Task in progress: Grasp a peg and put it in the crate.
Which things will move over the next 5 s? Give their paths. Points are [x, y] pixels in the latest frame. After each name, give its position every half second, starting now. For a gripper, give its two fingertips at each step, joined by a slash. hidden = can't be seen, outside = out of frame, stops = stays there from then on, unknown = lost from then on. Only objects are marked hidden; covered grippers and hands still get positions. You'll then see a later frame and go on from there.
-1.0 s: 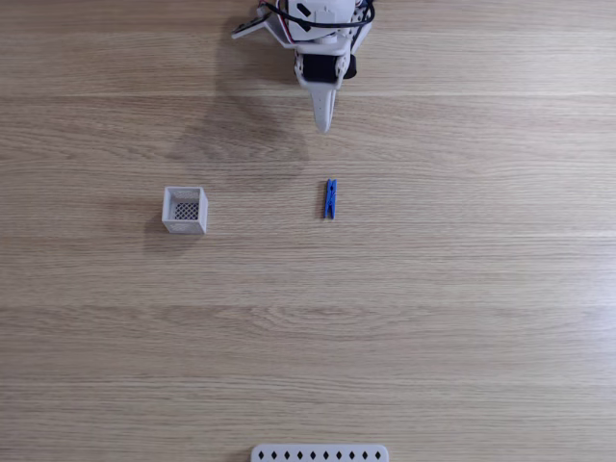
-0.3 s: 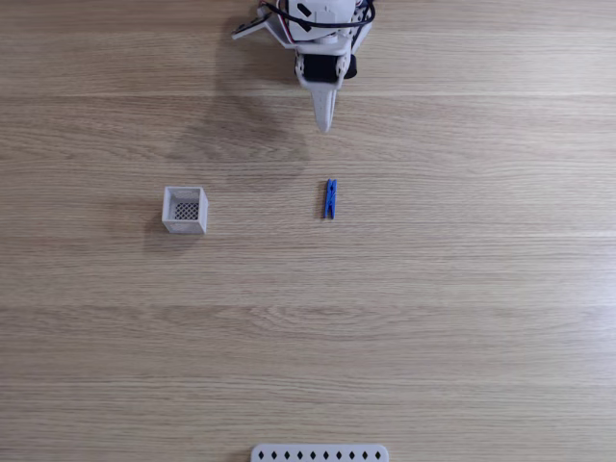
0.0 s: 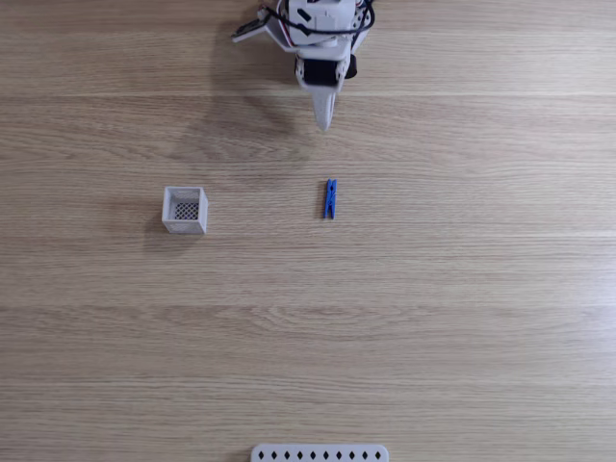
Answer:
blue clothes peg: [330, 198] [330, 198] [330, 198] [330, 198] [330, 198] [331, 198] [328, 203] [279, 212] [205, 210] [178, 218] [172, 213]
gripper: [327, 125]/[327, 125] [325, 136]/[325, 136] [321, 169]/[321, 169] [321, 173]/[341, 172] [321, 191]/[344, 190] [334, 190]/[355, 190] [333, 185]/[338, 185] [290, 212]/[295, 213] [220, 202]/[224, 204] [186, 211]/[190, 213] [182, 207]/[185, 209]

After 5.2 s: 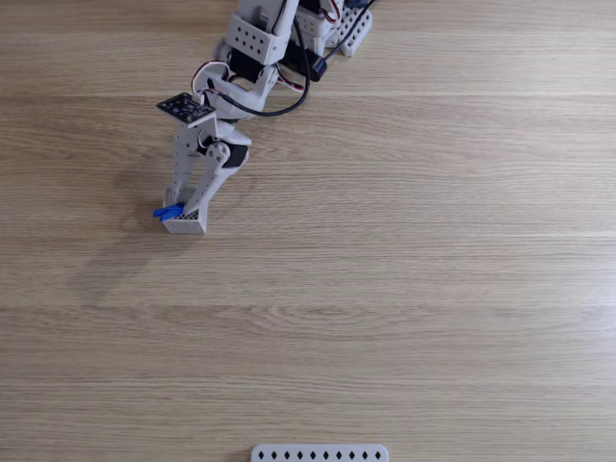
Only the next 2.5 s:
blue clothes peg: [169, 212] [178, 209] [187, 206] [193, 203] stops
gripper: [186, 205]/[190, 208] [183, 205]/[200, 215] [255, 199]/[255, 199] [327, 137]/[327, 138] [327, 117]/[327, 117] [327, 120]/[327, 120]

